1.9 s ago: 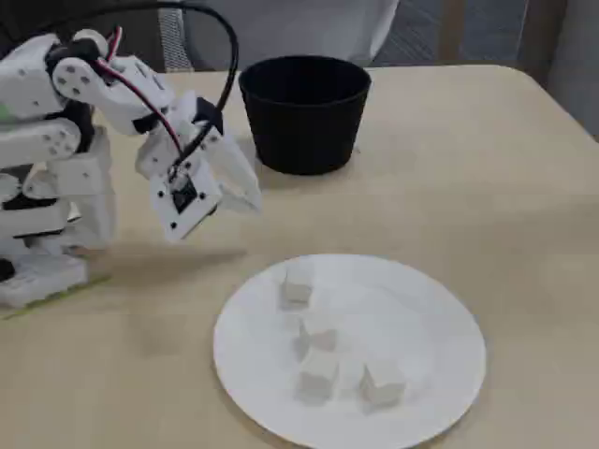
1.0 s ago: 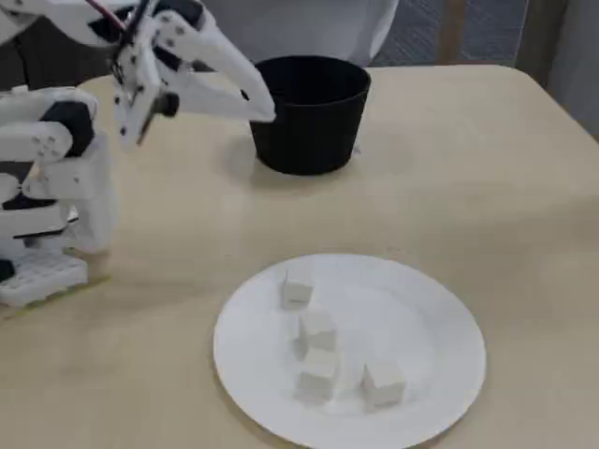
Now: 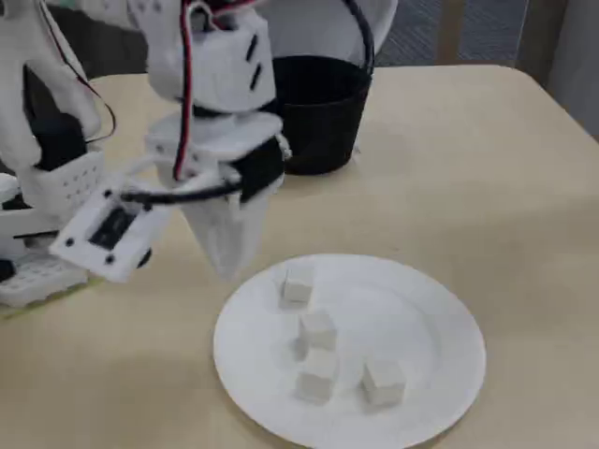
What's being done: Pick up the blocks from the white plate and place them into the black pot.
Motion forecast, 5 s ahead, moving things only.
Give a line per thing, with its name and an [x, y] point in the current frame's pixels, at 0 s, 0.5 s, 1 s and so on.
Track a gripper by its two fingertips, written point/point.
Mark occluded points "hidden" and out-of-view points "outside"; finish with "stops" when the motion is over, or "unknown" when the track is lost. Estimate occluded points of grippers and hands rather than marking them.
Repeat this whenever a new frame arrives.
white cube: [318, 375] [318, 375] [318, 375] [317, 375] [313, 375] [310, 374] [347, 287] hidden [298, 9] [307, 37] hidden
gripper: [230, 279]/[231, 279] [248, 322]/[290, 338] [253, 344]/[317, 376] [275, 353]/[351, 383] [279, 355]/[353, 384] [292, 376]/[335, 392] [328, 365]/[350, 370] [376, 29]/[392, 11] [295, 24]/[307, 12] [303, 52]/[316, 38] [299, 77]/[301, 75]

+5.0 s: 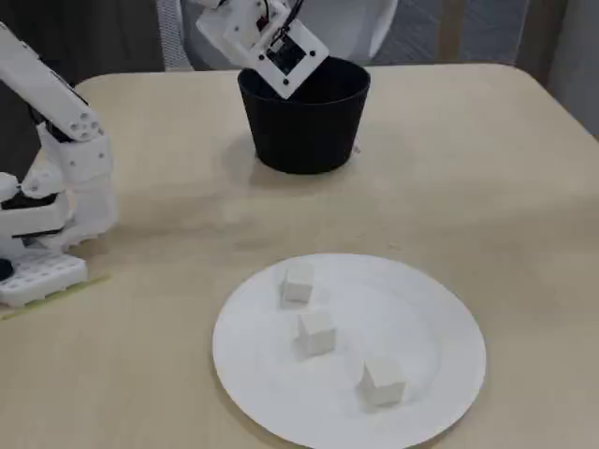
white cube: [384, 382] [384, 382] [384, 382] [384, 382] [384, 382] [384, 382] [384, 382] [413, 366] [491, 148] hidden [293, 7]
gripper: [299, 77]/[301, 75] [358, 184]/[358, 184] [331, 307]/[331, 307] [372, 324]/[386, 348] [374, 328]/[396, 370] [383, 346]/[405, 391] [365, 357]/[384, 403] [373, 374]/[381, 393] [547, 162]/[574, 149] outside [296, 11]/outside

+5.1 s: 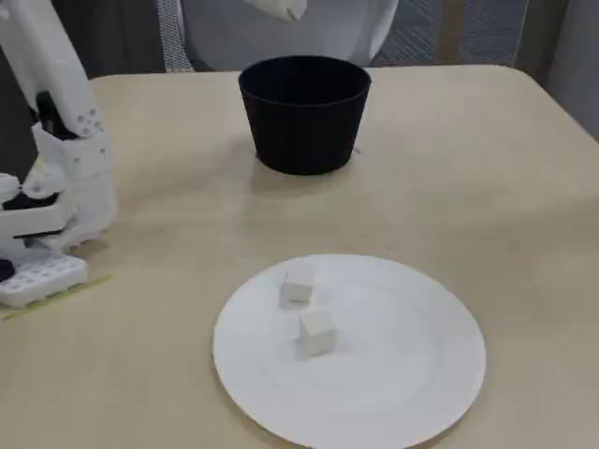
white cube: [293, 7] [295, 63] hidden hidden hidden hidden hidden hidden hidden hidden hidden
white cube: [317, 333] [317, 333] [317, 333] [317, 333] [317, 333] [317, 333] [317, 333] [318, 333] [324, 331] [448, 172] hidden
gripper: [294, 22]/[301, 9] [295, 75]/[306, 59] [313, 72]/[317, 67] [368, 115]/[368, 115] [291, 240]/[291, 240] [281, 299]/[287, 318] [271, 305]/[294, 343] [285, 311]/[320, 352] [315, 332]/[327, 344] [441, 206]/[462, 197] [327, 0]/outside

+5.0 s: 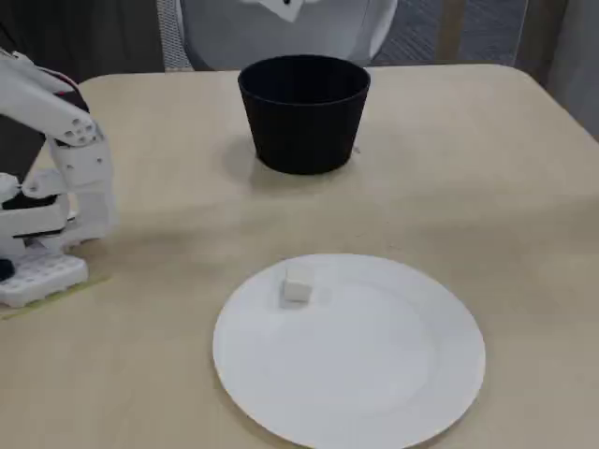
white cube: hidden [277, 33] [296, 45] hidden hidden hidden hidden hidden hidden hidden hidden
gripper: [327, 0]/outside [281, 45]/[289, 31] [295, 52]/[312, 28] [318, 55]/[318, 55] [361, 82]/[361, 82] [251, 200]/[251, 200] [254, 232]/[281, 224] [247, 260]/[320, 245] [258, 277]/[326, 266] [275, 283]/[338, 275] [289, 290]/[311, 287]

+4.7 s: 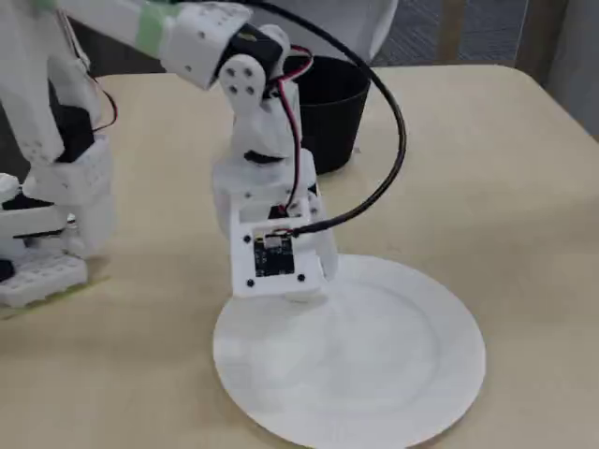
gripper: [271, 289]/[327, 283] [298, 288]/[320, 285] [391, 101]/[405, 81] outside [287, 47]/[294, 31] [295, 71]/[314, 29] [316, 88]/[316, 88] [283, 109]/[283, 109] [257, 172]/[257, 171] [245, 208]/[245, 208] [244, 212]/[244, 212]

